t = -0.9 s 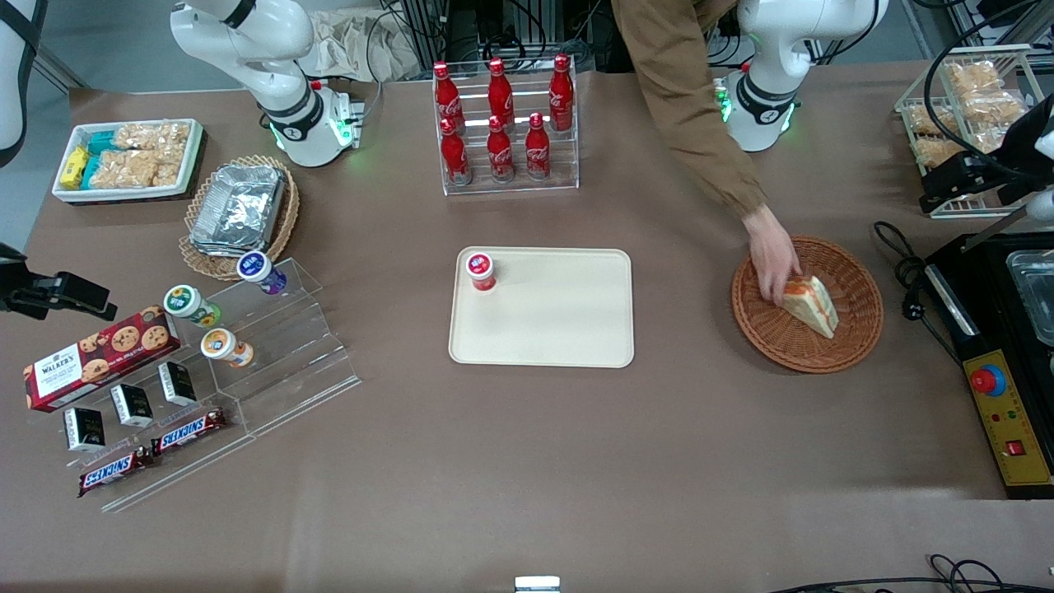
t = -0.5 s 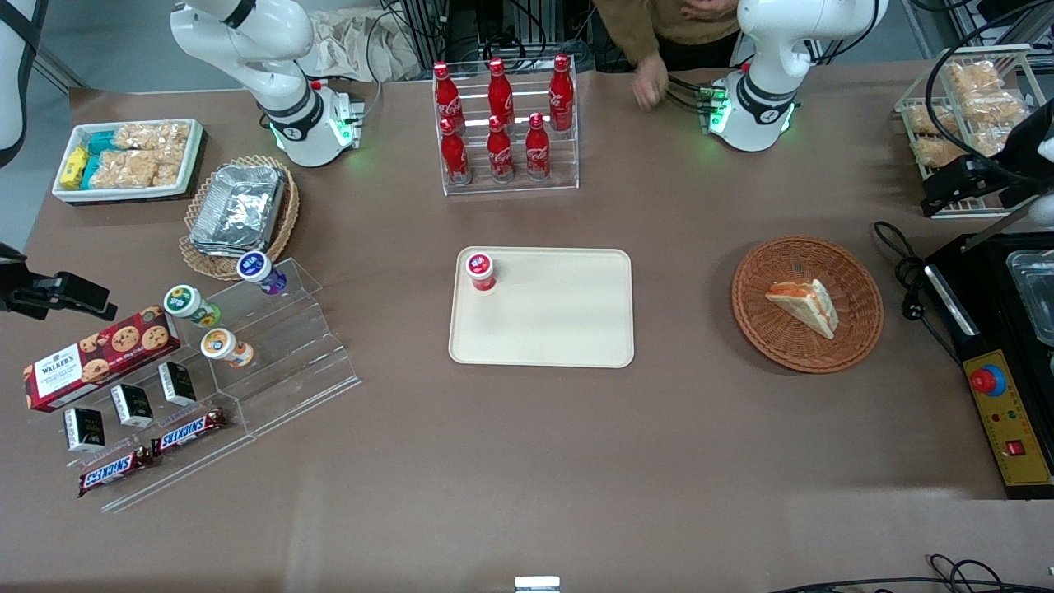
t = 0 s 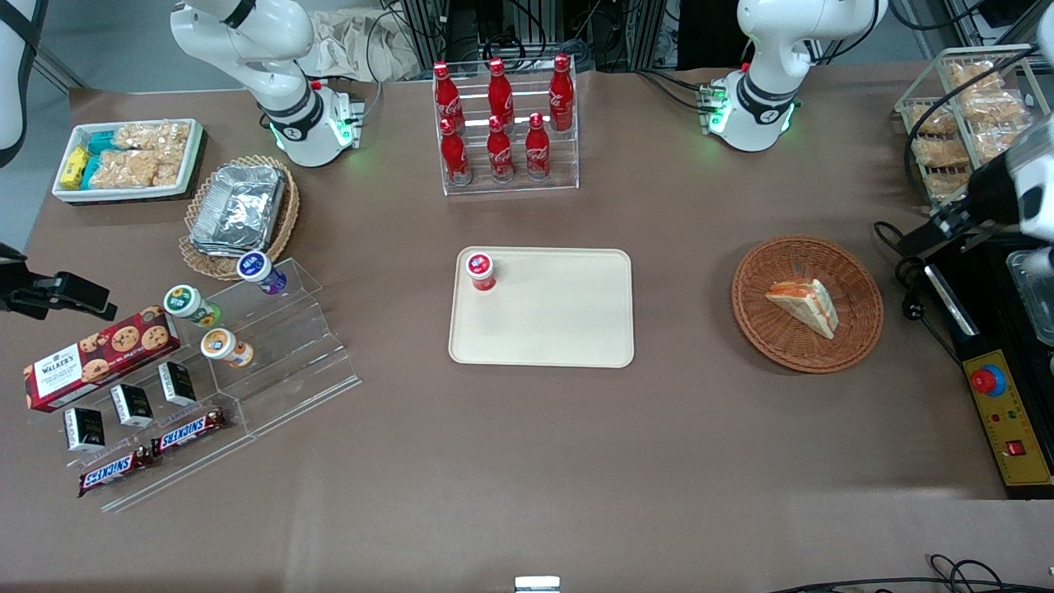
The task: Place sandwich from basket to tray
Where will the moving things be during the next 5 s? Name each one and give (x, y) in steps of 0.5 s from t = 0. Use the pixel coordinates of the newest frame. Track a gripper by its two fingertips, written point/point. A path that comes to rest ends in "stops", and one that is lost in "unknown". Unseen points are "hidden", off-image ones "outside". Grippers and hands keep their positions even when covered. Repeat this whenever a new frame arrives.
wrapped triangular sandwich: (805, 305) (805, 305) (805, 305) (805, 305) (815, 303) (829, 301) (871, 282) (843, 269) (701, 270) (623, 299) (613, 318)
gripper: (905, 249)/(957, 219) (834, 279)/(867, 247) (811, 305)/(839, 273) (798, 311)/(821, 280) (801, 304)/(815, 285) (812, 302)/(818, 294) (878, 270)/(886, 262) (842, 250)/(853, 245) (691, 244)/(702, 243) (613, 272)/(622, 273) (613, 287)/(621, 288)

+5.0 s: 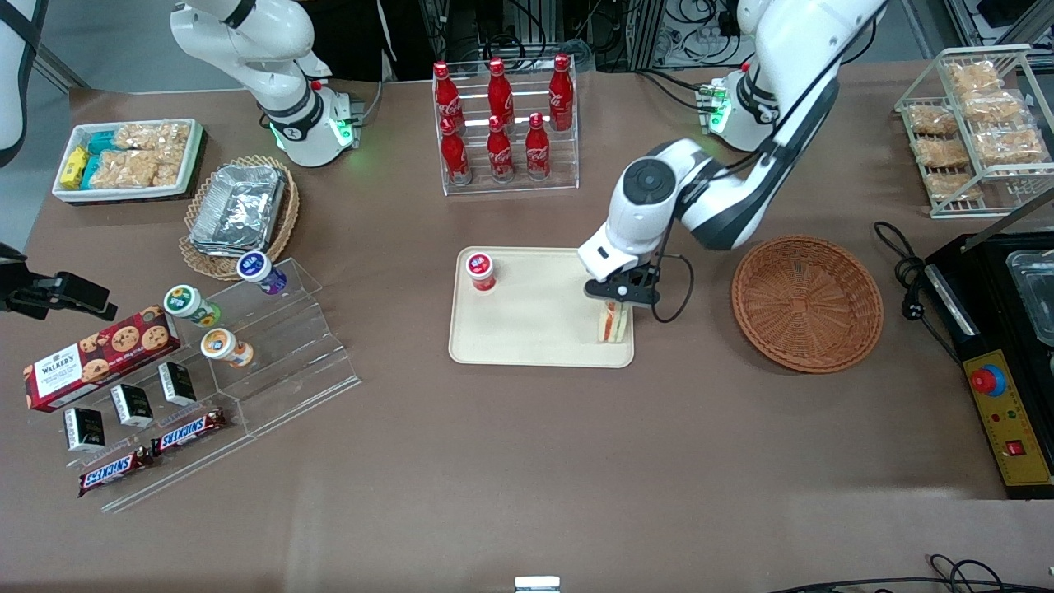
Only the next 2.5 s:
gripper: (613, 288)/(621, 289) (598, 303)/(613, 304) (586, 312)/(630, 312) (599, 316)/(648, 307) (716, 266)/(776, 247) (878, 202)/(948, 195)

